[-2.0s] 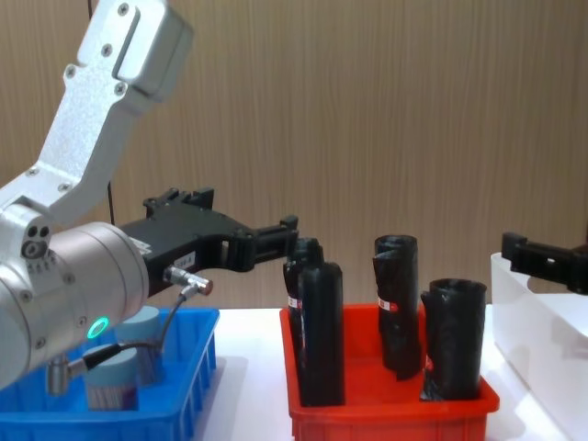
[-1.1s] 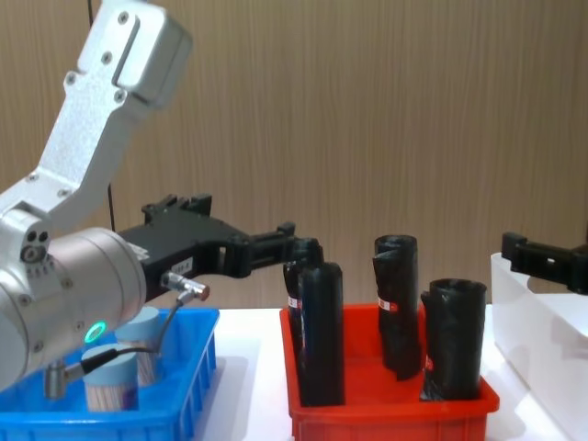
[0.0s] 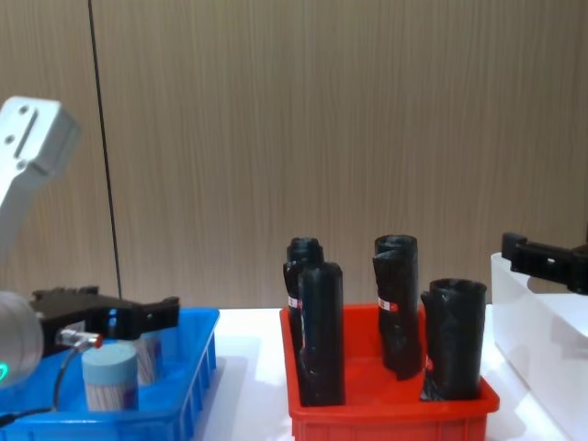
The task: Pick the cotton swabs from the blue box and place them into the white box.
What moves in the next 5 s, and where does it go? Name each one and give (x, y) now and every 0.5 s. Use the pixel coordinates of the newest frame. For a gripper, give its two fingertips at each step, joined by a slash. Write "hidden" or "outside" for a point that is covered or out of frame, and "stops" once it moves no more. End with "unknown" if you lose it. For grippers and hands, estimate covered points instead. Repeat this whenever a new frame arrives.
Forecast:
cotton swab jar with blue lid: (112, 384) (112, 384) (112, 384) (112, 384) (112, 384) (113, 371) (129, 342) (158, 307) (192, 276) (239, 263) (278, 243)
left gripper: (175, 306)/(95, 295) (154, 337)/(74, 332) (150, 353)/(72, 351) (151, 363)/(76, 361) (146, 368)/(82, 366) (144, 354)/(86, 351) (160, 323)/(104, 317) (187, 289)/(135, 277) (220, 260)/(170, 243) (263, 245)/(214, 225) (296, 223)/(250, 204)

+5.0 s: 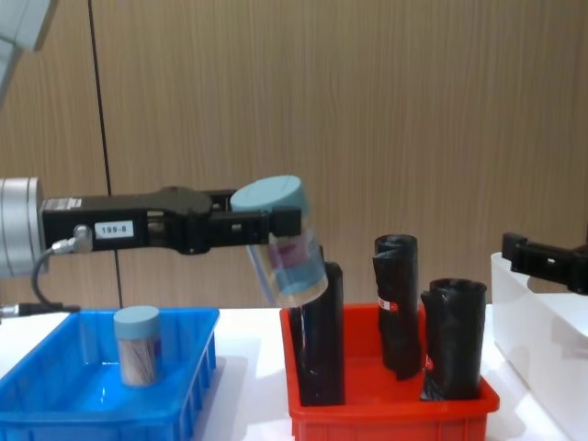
cotton swab jar with blue lid: (280, 242) (287, 235) (294, 228) stops
left gripper: (299, 221)/(253, 202) (305, 215)/(260, 196) (311, 208)/(267, 190) (314, 204)/(272, 186) (314, 204)/(272, 186) (314, 204)/(272, 186) (314, 204)/(272, 186) (314, 204)/(272, 186) (314, 204)/(272, 186) (314, 204)/(272, 186) (316, 207)/(282, 185)
right gripper: (506, 244)/(586, 233) (493, 244)/(571, 228) (479, 244)/(555, 223) (449, 247)/(520, 221) (395, 256)/(455, 223) (350, 266)/(405, 228) (320, 267)/(374, 227) (289, 266)/(345, 224) (266, 264)/(320, 223) (259, 262)/(300, 229) (263, 258)/(298, 230)

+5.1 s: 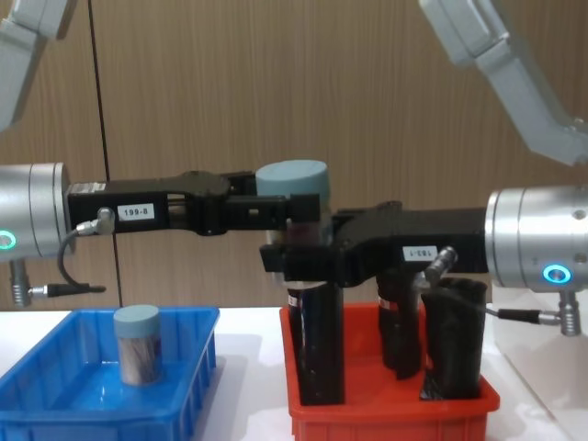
cotton swab jar with blue lid: (296, 224) (356, 215) (463, 197) hidden hidden hidden hidden hidden hidden hidden hidden
left gripper: (317, 208)/(285, 185) (317, 208)/(285, 185) (317, 208)/(285, 185) (317, 208)/(285, 185) (317, 208)/(285, 185) (317, 208)/(285, 185) (323, 217)/(284, 192) (329, 228)/(283, 202) (333, 238)/(278, 210) (332, 244)/(268, 215) (322, 241)/(251, 212)
right gripper: (264, 257)/(299, 230) (325, 247)/(362, 220) (428, 226)/(470, 203) (494, 227)/(529, 206) (535, 241)/(556, 222) (576, 256)/(583, 238) (573, 262)/(586, 245) (559, 265)/(586, 250) (542, 265)/(586, 251) (521, 260)/(586, 248) (509, 249)/(586, 238)

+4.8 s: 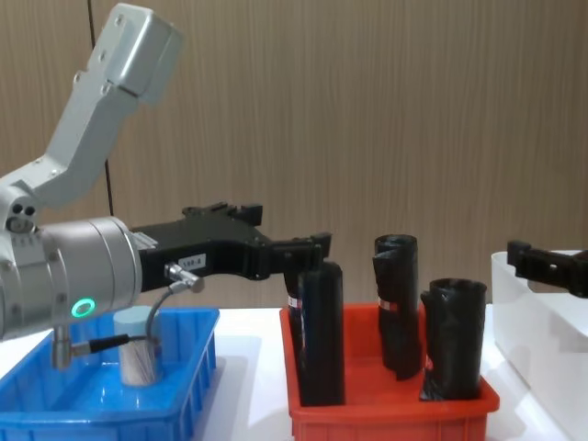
black garbage bag roll: (454, 341) (454, 341) (454, 341) (454, 341) (454, 341) (454, 341) (454, 341) (454, 341) (458, 331) (474, 284) (491, 237)
left gripper: (327, 243)/(259, 214) (315, 237)/(238, 209) (300, 228)/(217, 200) (295, 225)/(210, 197) stops
right gripper: (511, 252)/(586, 241) (507, 246)/(586, 235) (506, 244)/(586, 233) (506, 244)/(586, 233) (498, 253)/(580, 238) (468, 285)/(546, 261) (435, 316)/(508, 285) (427, 319)/(490, 292) (434, 307)/(477, 287) (458, 250)/(498, 233) (482, 192)/(519, 179)

